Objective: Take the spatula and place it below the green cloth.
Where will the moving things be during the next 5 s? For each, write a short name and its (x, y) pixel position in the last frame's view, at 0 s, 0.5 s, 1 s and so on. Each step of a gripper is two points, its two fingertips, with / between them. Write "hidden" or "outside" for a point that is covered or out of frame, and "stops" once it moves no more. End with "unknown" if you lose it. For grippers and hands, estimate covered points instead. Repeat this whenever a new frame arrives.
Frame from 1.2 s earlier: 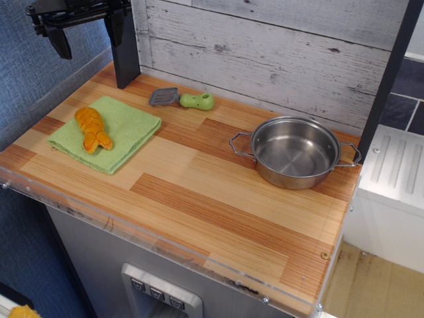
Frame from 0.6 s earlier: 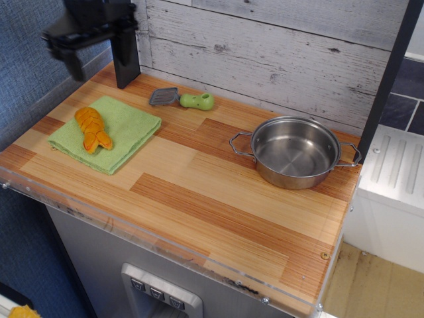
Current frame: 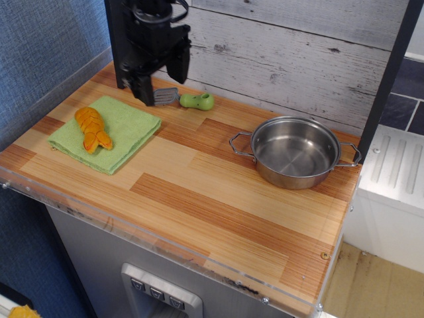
spatula with green handle and grey blade: (182, 99) (182, 99) (182, 100) (180, 102) (179, 84) (172, 69) (138, 87) (98, 129) (88, 156) (81, 178) (85, 182)
black robot gripper: (149, 105)/(181, 83) (173, 117)/(197, 90) (187, 121)/(204, 99) (189, 119)/(200, 105) (189, 100)/(201, 85) (182, 86)/(196, 69) (146, 108)/(164, 89) (107, 153)/(127, 131) (97, 180)/(116, 159) (89, 202)/(108, 181) (93, 205)/(112, 184)

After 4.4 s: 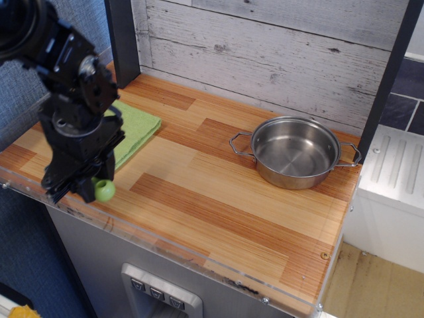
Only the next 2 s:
black robot gripper: (89, 201)/(107, 181) (92, 204)/(111, 184) (95, 198)/(117, 176) (97, 178)/(126, 151) (99, 158)/(134, 126)

